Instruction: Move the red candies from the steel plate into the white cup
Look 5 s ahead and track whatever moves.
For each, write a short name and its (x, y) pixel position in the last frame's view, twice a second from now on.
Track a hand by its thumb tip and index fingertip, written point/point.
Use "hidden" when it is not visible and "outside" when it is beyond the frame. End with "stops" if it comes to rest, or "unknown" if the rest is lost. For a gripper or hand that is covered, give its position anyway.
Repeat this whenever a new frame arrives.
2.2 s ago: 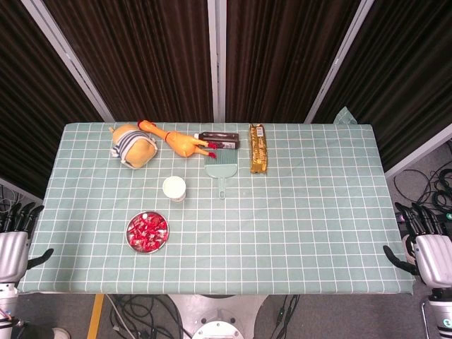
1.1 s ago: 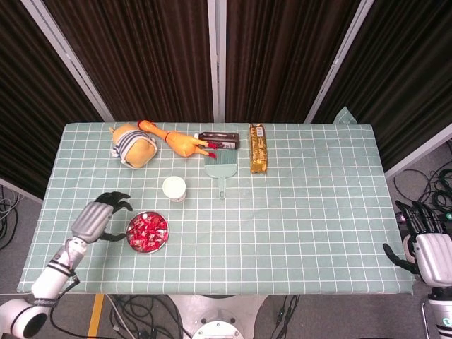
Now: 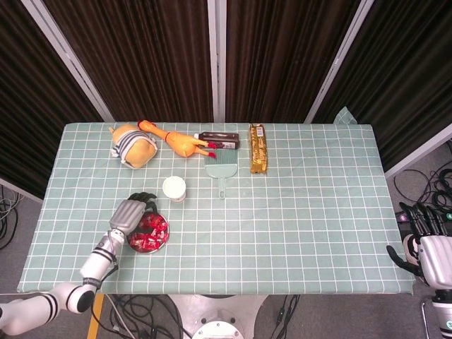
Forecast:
red wrapped candy: (155, 221) (157, 222) (149, 213) (152, 193) (169, 187) (176, 190) stops
left robot hand: (152, 230)/(156, 214) (155, 230)/(160, 216) (150, 218)/(153, 209) (155, 197)/(156, 190) (169, 189)/(174, 171) (160, 195)/(165, 165) (145, 232)/(155, 205) (146, 244)/(156, 219) (147, 242)/(155, 224) (148, 238)/(151, 227) (148, 230)/(149, 223)

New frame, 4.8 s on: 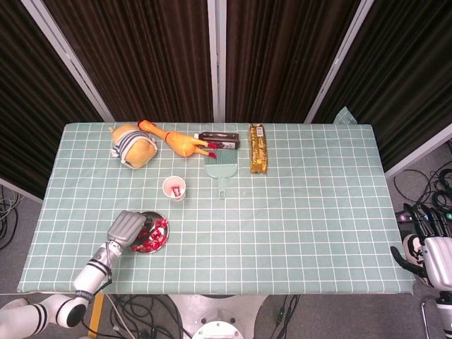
red wrapped candy: (143, 232) (143, 216) (162, 186) (173, 186) (172, 189) (172, 193) stops
left robot hand: (148, 236)/(149, 229) (148, 220)/(149, 215) (165, 191)/(167, 185) (176, 190)/(178, 183) (175, 192)/(178, 181) (174, 192)/(183, 170) (156, 203)/(166, 175) (139, 233)/(154, 208) (149, 245)/(161, 226) (149, 247)/(158, 228) (146, 246)/(153, 228)

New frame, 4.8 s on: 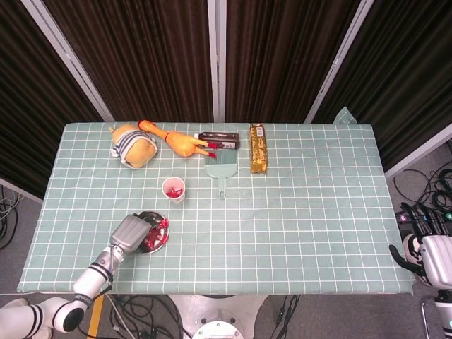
red wrapped candy: (150, 242) (150, 237) (150, 236) (150, 234) (145, 225) (160, 193) (172, 185) (176, 188) stops
left robot hand: (147, 248)/(155, 227) (145, 244)/(151, 229) (145, 242)/(150, 230) (145, 240)/(150, 230) (141, 227)/(145, 219) (158, 196)/(161, 188) (168, 188)/(172, 180) (172, 189)/(181, 174) (150, 194)/(158, 173) (144, 230)/(153, 209) (142, 239)/(148, 221)

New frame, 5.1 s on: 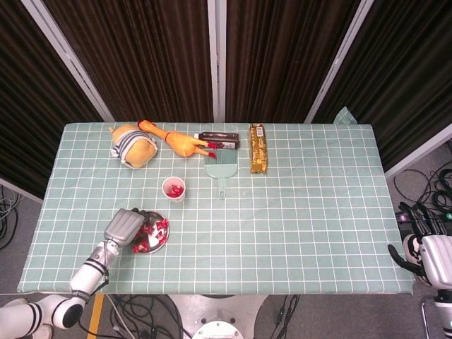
red wrapped candy: (146, 230) (145, 231) (141, 234) (143, 229) (152, 208) (169, 184) (173, 188) stops
left robot hand: (142, 239)/(147, 222) (142, 237)/(147, 225) (141, 238)/(143, 227) (140, 231)/(143, 222) (149, 210)/(152, 203) (166, 186)/(169, 179) (169, 188)/(176, 177) (150, 193)/(158, 175) (147, 232)/(157, 211) (143, 246)/(154, 227) (137, 244)/(145, 224)

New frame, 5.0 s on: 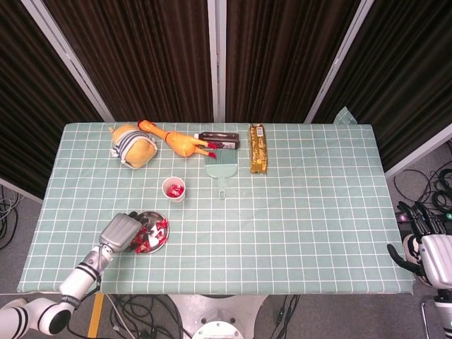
red wrapped candy: (138, 239) (140, 238) (140, 237) (142, 237) (141, 235) (141, 218) (158, 194) (169, 184) (175, 186) (174, 188) (172, 189)
left robot hand: (137, 244)/(145, 224) (139, 244)/(147, 224) (141, 242)/(147, 225) (142, 241)/(148, 226) (142, 239)/(148, 227) (143, 221)/(147, 213) (160, 198)/(163, 191) (170, 188)/(174, 181) (175, 190)/(182, 179) (174, 190)/(187, 169) (145, 205)/(156, 181)

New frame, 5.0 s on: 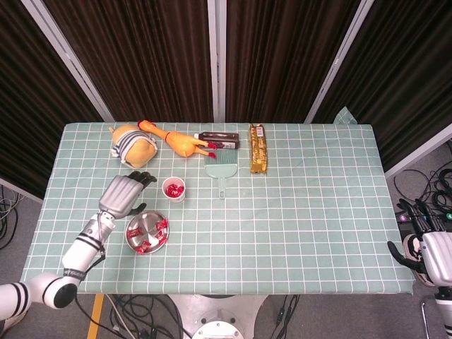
red wrapped candy: (143, 247) (143, 247) (145, 247) (145, 246) (144, 244) (144, 243) (145, 241) (144, 239) (142, 237) (141, 237) (140, 230)
left robot hand: (145, 205)/(156, 181) (152, 234)/(166, 213) (151, 247)/(162, 225) (148, 250)/(158, 227) (143, 248)/(154, 226) (143, 248)/(153, 227) (145, 246)/(152, 228) (142, 245)/(149, 226) (139, 243)/(146, 227) (138, 242)/(145, 227) (137, 234)/(143, 222)

